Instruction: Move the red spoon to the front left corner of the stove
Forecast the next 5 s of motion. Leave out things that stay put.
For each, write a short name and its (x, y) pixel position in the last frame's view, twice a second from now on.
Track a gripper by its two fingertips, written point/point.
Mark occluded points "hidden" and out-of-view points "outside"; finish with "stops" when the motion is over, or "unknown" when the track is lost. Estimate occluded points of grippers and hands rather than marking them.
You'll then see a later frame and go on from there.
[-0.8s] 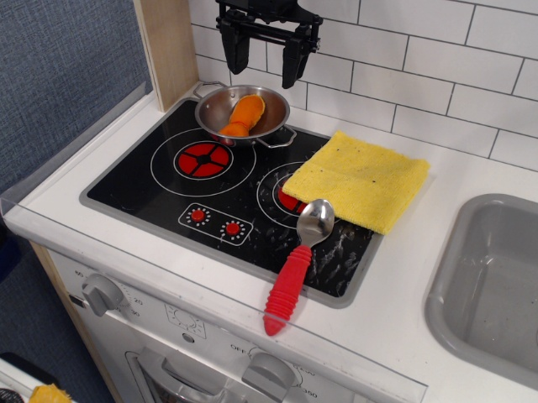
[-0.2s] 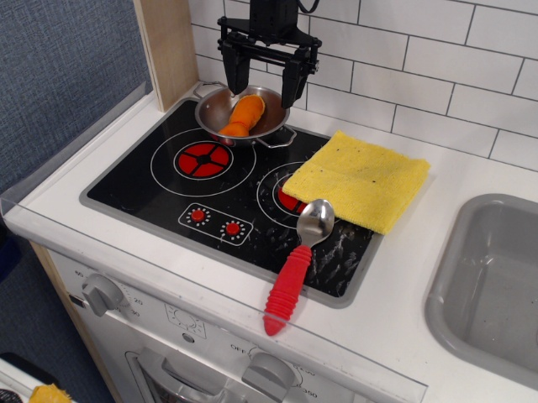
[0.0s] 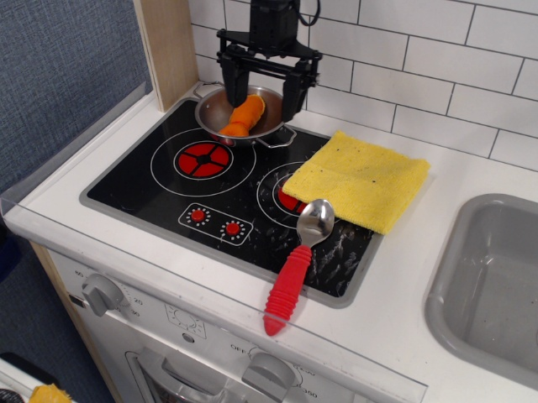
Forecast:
red-handled spoon: (298, 264) (298, 264) (299, 260) (302, 250) (305, 240) (289, 222) (197, 174) (123, 140) (127, 159) (129, 171) (129, 175)
black robot gripper: (237, 107)/(287, 121) (258, 176)/(315, 199) (272, 222)/(329, 248) (274, 230)/(320, 252) (276, 238)/(312, 257) (259, 235)/(287, 250) (169, 187)/(194, 198) (97, 152)/(120, 161) (101, 169)/(124, 179) (98, 172)/(133, 187) (91, 151)/(141, 173)

